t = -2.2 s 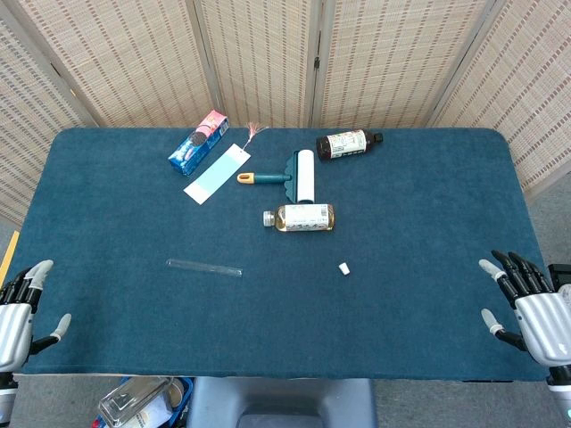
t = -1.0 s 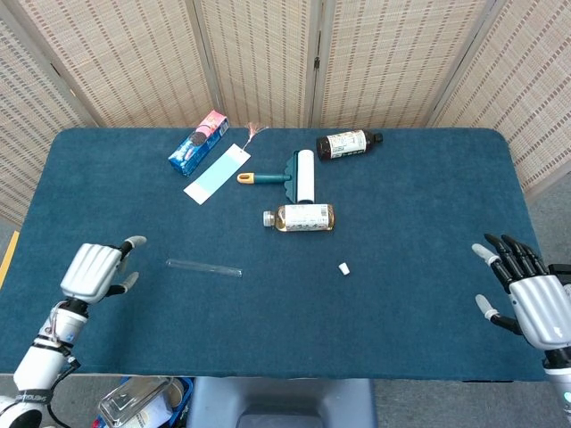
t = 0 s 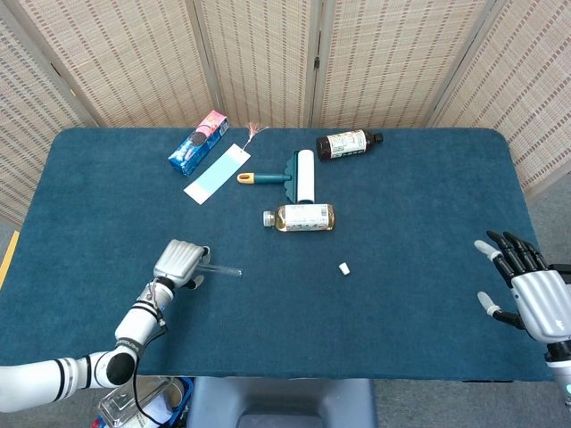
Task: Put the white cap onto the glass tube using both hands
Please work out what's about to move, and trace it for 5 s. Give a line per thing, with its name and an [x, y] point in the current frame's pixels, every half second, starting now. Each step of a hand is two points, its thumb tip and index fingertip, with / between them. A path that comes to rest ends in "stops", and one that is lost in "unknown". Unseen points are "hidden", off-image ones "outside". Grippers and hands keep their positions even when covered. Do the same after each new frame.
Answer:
glass tube: [204, 267] [204, 267] [204, 268] [203, 267] [195, 265] [183, 266] [178, 277] [177, 283] [177, 286] stops
left robot hand: [202, 276]/[207, 261] [208, 276]/[211, 262] [208, 274]/[210, 262] [206, 273]/[207, 262] [200, 271]/[200, 259] [189, 272]/[189, 260] [184, 283]/[183, 271] [184, 289]/[184, 276] [183, 291]/[183, 279] stops
right robot hand: [480, 293]/[476, 243] [483, 295]/[480, 243] [485, 295]/[482, 243] [486, 294]/[483, 242] [473, 287]/[467, 238] [432, 271]/[417, 234] [379, 259]/[361, 246] [358, 264]/[343, 254] [353, 266]/[340, 259] [354, 271]/[341, 264] [362, 277]/[347, 268]

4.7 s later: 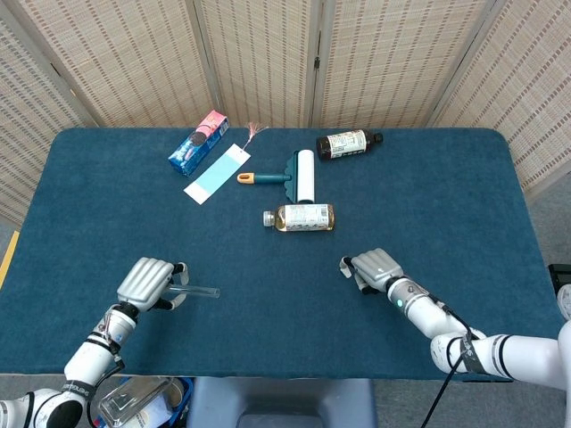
right robot hand: [356, 275]/[343, 267] [366, 278]/[351, 268] [370, 278]/[352, 243] [367, 271]/[357, 250] [362, 279]/[354, 260] [358, 283]/[351, 267] [355, 282]/[350, 267] [354, 281]/[349, 268] [353, 280]/[348, 269] [351, 279]/[347, 268] [347, 273]/[343, 263]

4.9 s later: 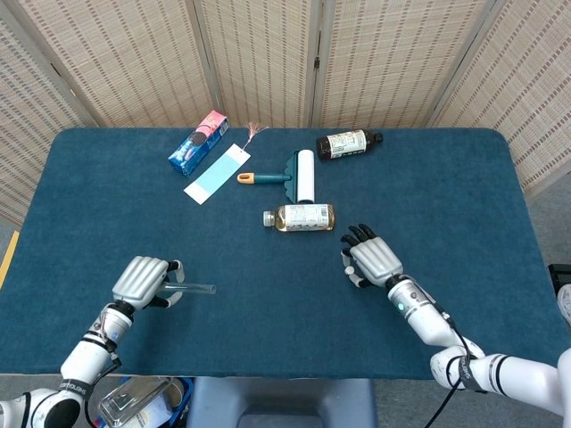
glass tube: [174, 287] [193, 273] [214, 272] [230, 276] [236, 277] [239, 278] stops
white cap: [349, 270] [331, 261] [305, 267] [287, 271] [282, 273] [280, 274] [278, 274] stops
left robot hand: [181, 292]/[180, 281] [200, 278]/[200, 267] [222, 277]/[221, 265] [238, 281]/[237, 269] [243, 283]/[242, 270] [245, 284]/[244, 271] stops
right robot hand: [350, 275]/[346, 265] [334, 266]/[329, 254] [309, 273]/[303, 260] [292, 276]/[286, 263] [287, 279]/[281, 265] [284, 280]/[278, 267] [282, 281]/[276, 268] stops

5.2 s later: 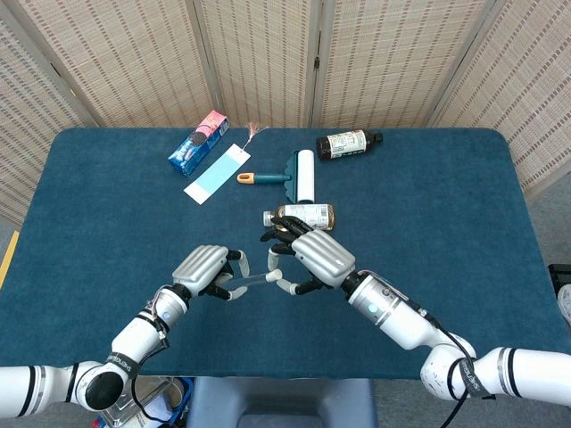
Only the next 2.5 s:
glass tube: [238, 283] [238, 282] [232, 278] [217, 270] [223, 271] [228, 271]
white cap: [274, 276] [273, 276] [269, 276] [256, 271] [259, 273] [258, 286]
left robot hand: [246, 288]/[245, 276] [246, 288]/[245, 276] [238, 284]/[238, 272] [220, 276]/[220, 264] [224, 275]/[225, 264] [224, 273]/[230, 253]
right robot hand: [277, 282]/[271, 268] [276, 282]/[271, 270] [287, 282]/[278, 256] [314, 277]/[296, 220] [349, 268]/[335, 205] [373, 266]/[364, 203]

